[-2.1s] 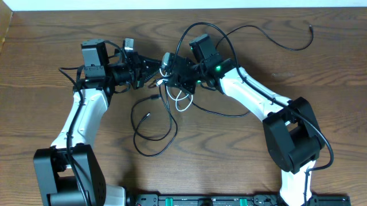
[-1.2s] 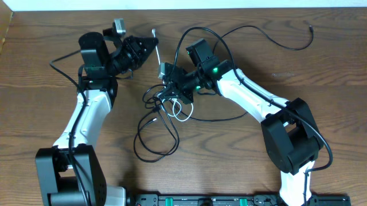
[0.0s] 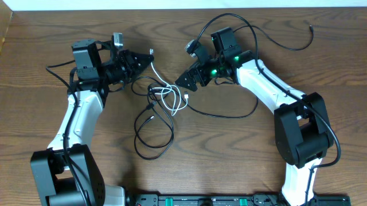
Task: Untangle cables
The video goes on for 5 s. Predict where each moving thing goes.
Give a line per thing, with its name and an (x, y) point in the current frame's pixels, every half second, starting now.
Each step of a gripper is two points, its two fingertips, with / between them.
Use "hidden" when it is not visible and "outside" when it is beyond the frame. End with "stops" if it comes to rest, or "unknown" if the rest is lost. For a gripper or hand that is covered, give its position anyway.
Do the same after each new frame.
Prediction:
white cable: (169, 92) (169, 94) (170, 95) (170, 96) (170, 97) (170, 97) (170, 94) (174, 81) (185, 69) (191, 70) (190, 56)
short black cable: (153, 114) (153, 114) (153, 114) (153, 114) (153, 114) (153, 114) (153, 114) (154, 114) (163, 112) stops
robot's left gripper: (152, 58)/(153, 57) (153, 58)/(154, 57) (158, 69)/(158, 69) stops
robot's right gripper: (177, 83)/(190, 70) (178, 84)/(181, 81) (173, 96)/(177, 94) (178, 100)/(188, 97) (188, 93)/(202, 92) (177, 103)/(186, 102) (183, 93)/(183, 93) (186, 76)/(186, 76) (200, 42)/(200, 42) (215, 43)/(215, 43) (194, 24)/(194, 24)

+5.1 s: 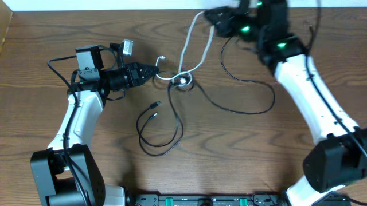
white cable: (190, 53) (194, 61) (198, 70) (204, 84) (204, 89) (201, 95) (197, 100) (193, 105) stops
short black cable: (164, 109) (166, 106) (168, 103) (169, 103) (169, 104) (168, 106) (168, 107) stops
robot's left gripper: (157, 69)/(157, 69) (157, 69)/(157, 69) (157, 69)/(157, 69) (158, 72)/(159, 72) (186, 88)/(187, 88) (181, 104)/(181, 104) (186, 108)/(186, 108) (188, 116)/(189, 116) (185, 105)/(186, 105) (180, 107)/(181, 106) (185, 109)/(193, 108)
robot's right gripper: (207, 14)/(207, 14) (230, 33)/(230, 33) (238, 56)/(238, 56) (250, 84)/(250, 84) (228, 83)/(243, 84) (212, 72)/(222, 69) (207, 82)/(218, 75) (200, 82)/(209, 74) (201, 83)/(208, 77) (201, 84)/(209, 77) (198, 78)/(206, 73)

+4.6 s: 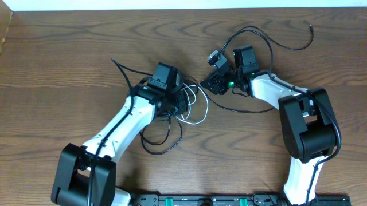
white cable: (192, 106) (191, 107) (189, 107) (189, 107) (189, 105) (185, 104) (179, 99) (176, 99) (174, 101) (172, 103) (171, 103)
long black cable: (228, 86) (227, 87) (227, 87) (227, 87) (227, 87) (225, 86) (222, 85) (220, 85) stops
short black cable: (167, 109) (166, 109) (165, 109) (165, 109) (164, 108) (160, 105) (152, 99) (149, 98) (147, 98) stops
robot's left gripper: (183, 108)/(184, 108) (183, 111)/(195, 110) (178, 89)/(195, 85) (174, 85)/(189, 79) (176, 81)/(189, 75) (181, 81)/(182, 80) (184, 70)/(184, 69) (184, 71)/(184, 71) (179, 77)/(180, 77) (181, 78)/(181, 77) (177, 76)/(178, 76)
robot's right gripper: (201, 84)/(208, 77) (198, 78)/(207, 73) (198, 78)/(207, 73) (198, 78)/(207, 73) (198, 78)/(206, 73) (198, 78)/(206, 73) (198, 77)/(204, 73) (190, 96)/(193, 96) (192, 104)/(198, 104) (190, 102)/(194, 103) (188, 108)/(195, 107)

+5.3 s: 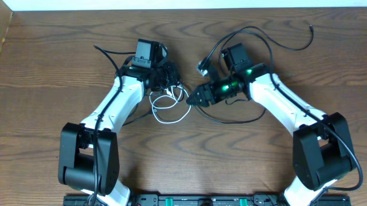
white cable: (170, 103) (171, 104) (169, 105) (166, 107) (166, 108) (170, 108) (176, 108) (177, 103) (178, 98) stops
short black cable: (144, 98) (142, 98) (141, 98) (141, 98) (141, 98) (141, 98) (142, 97) (146, 95) (150, 92) (153, 91) (155, 89)
robot's left gripper: (178, 77)/(179, 77) (178, 77)/(178, 77) (178, 79)/(179, 78) (177, 80)/(177, 79) (176, 82)/(176, 81) (178, 82)/(179, 81) (183, 83)/(183, 83) (184, 82)/(184, 82) (178, 81)/(181, 79) (173, 83)/(180, 78) (178, 87)/(189, 84)
robot's right gripper: (187, 102)/(195, 99) (190, 114)/(201, 110) (184, 111)/(194, 107) (177, 122)/(189, 114) (170, 129)/(184, 118) (175, 128)/(192, 118) (186, 109)/(191, 106) (196, 93)/(196, 93) (215, 77)/(215, 77) (219, 82)/(219, 82) (222, 84)/(226, 82)

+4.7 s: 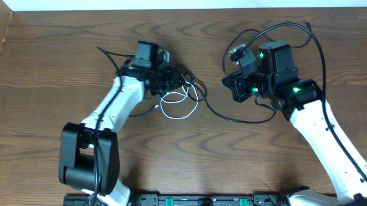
white cable: (179, 98) (179, 98) (180, 92) (180, 91) (178, 96) (175, 99) (174, 100) (174, 100) (164, 92) (137, 71) (147, 79)
short black cable: (154, 90) (155, 89) (156, 88) (155, 91) (152, 94) (152, 97) (152, 98) (152, 98) (152, 96) (156, 92) (160, 92)
robot's left gripper: (175, 85)/(185, 81) (178, 88)/(183, 86) (173, 62)/(174, 62) (163, 48)/(164, 48) (172, 76)/(173, 76) (168, 96)/(169, 96) (154, 90)/(155, 89) (153, 90)/(154, 89) (143, 72)/(144, 72) (79, 55)/(80, 55) (108, 69)/(109, 69)
robot's right gripper: (223, 81)/(224, 80) (217, 86)/(221, 84) (207, 84)/(214, 81) (195, 76)/(206, 74) (190, 86)/(201, 84) (193, 86)/(202, 85) (183, 94)/(189, 93) (184, 100)/(188, 101) (194, 95)/(194, 95) (199, 93)/(199, 93) (202, 91)/(202, 91)

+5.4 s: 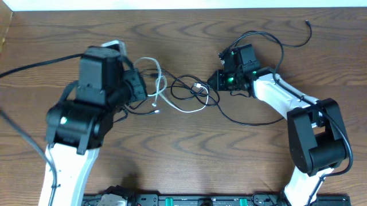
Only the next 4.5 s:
white cable: (169, 90) (178, 94) (185, 104) (192, 114) (195, 120) (193, 120) (192, 120) (189, 121) stops
short black cable: (162, 92) (162, 92) (162, 92) (162, 92) (162, 93) (162, 92) (161, 92) (159, 89) (156, 87) (155, 86)
robot's left gripper: (139, 76)/(140, 76) (159, 87)/(160, 87) (162, 109)/(183, 109) (181, 82)/(195, 82) (202, 99)/(217, 102) (200, 100)/(204, 101) (197, 93)/(198, 93) (181, 84)/(188, 85) (185, 86)/(194, 86) (186, 84)/(195, 84)
robot's right gripper: (207, 82)/(211, 82) (209, 94)/(212, 94) (211, 93)/(214, 93) (229, 87)/(233, 88) (231, 87)/(237, 88) (230, 87)/(236, 88) (216, 90)/(221, 91) (195, 104)/(204, 105) (192, 100)/(204, 99) (202, 112)/(208, 112)

